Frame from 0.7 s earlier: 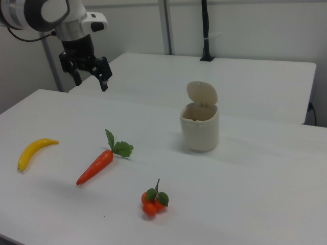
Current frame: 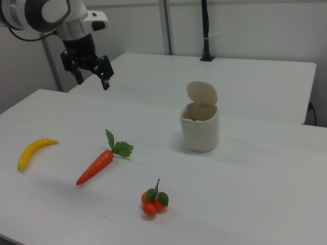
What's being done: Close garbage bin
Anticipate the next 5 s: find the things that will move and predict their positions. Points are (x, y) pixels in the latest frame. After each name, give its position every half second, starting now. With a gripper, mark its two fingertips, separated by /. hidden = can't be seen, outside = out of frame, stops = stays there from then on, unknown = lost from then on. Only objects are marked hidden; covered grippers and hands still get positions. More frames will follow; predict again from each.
gripper: (106, 88)/(83, 83) (108, 87)/(85, 82) (104, 85)/(97, 84) (101, 86)/(101, 86) (107, 86)/(107, 86) (127, 76)/(127, 76) (155, 63)/(155, 63) (182, 59)/(182, 59) (200, 70)/(199, 70) (205, 76)/(205, 76) (206, 80)/(206, 80)

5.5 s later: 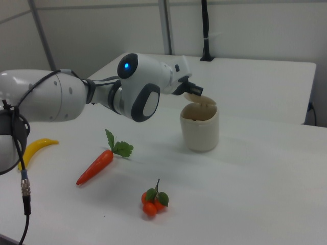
cream bin lid: (200, 99) (200, 104) (200, 108) (200, 112) stops
gripper: (201, 91)/(201, 91) (196, 102)/(195, 102) (195, 116)/(195, 116) (195, 116)/(195, 116) (196, 108)/(196, 108) (176, 106)/(176, 106) (146, 105)/(136, 101) (114, 90)/(92, 82) (85, 90)/(64, 83) (91, 93)/(68, 87) (94, 94)/(71, 89)

